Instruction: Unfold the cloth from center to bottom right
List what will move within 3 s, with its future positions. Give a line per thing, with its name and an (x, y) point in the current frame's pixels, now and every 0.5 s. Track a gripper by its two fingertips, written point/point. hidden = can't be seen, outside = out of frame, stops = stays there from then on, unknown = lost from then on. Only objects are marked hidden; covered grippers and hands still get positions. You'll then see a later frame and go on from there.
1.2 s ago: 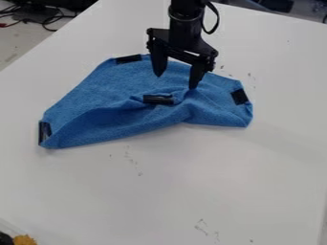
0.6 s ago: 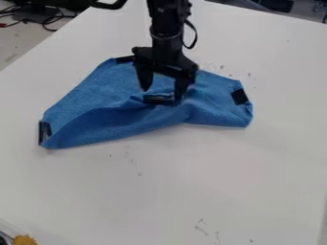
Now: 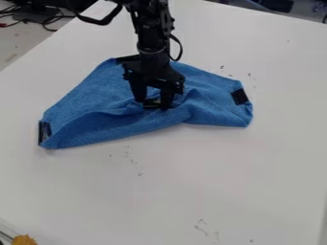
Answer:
blue cloth with black taped corners: (143, 101) (143, 101) (143, 100) (140, 107) (136, 124) (134, 146) (133, 148)
black robot gripper: (140, 102)/(165, 109) (149, 104)/(158, 106) (155, 94)/(161, 95) (144, 113)/(150, 114) (134, 157)/(146, 158) (139, 190)/(169, 190) (130, 197)/(182, 197)

